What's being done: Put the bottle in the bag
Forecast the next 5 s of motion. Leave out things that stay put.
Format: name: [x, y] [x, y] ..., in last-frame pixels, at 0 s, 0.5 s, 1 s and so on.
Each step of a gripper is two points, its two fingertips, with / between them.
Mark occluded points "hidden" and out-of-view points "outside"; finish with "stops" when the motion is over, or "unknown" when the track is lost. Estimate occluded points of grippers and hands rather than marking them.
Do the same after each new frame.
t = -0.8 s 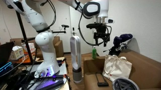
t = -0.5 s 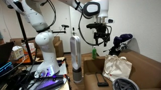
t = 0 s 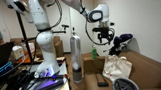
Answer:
gripper: [109, 45]/[101, 43] [106, 46]/[100, 45] [104, 46]/[98, 46] [103, 45]/[97, 45] [97, 46]/[93, 47] [96, 47]/[91, 47] [95, 48]/[93, 48] [96, 48]/[93, 48] stops

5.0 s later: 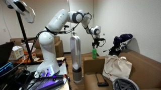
green plastic bottle: [94, 53] [94, 53] [96, 52] [101, 51] [105, 49] [108, 49] [110, 50] [112, 54] [108, 59] hidden hidden
gripper: [97, 48]/[94, 48] [96, 48]/[95, 48] [96, 48]/[95, 48] [100, 48]/[98, 48] [106, 45]/[104, 46] [109, 43]/[106, 44] [111, 45]/[109, 46] [112, 49]/[110, 50] [110, 55]/[107, 55] [109, 58]/[106, 58] [110, 56]/[105, 57]

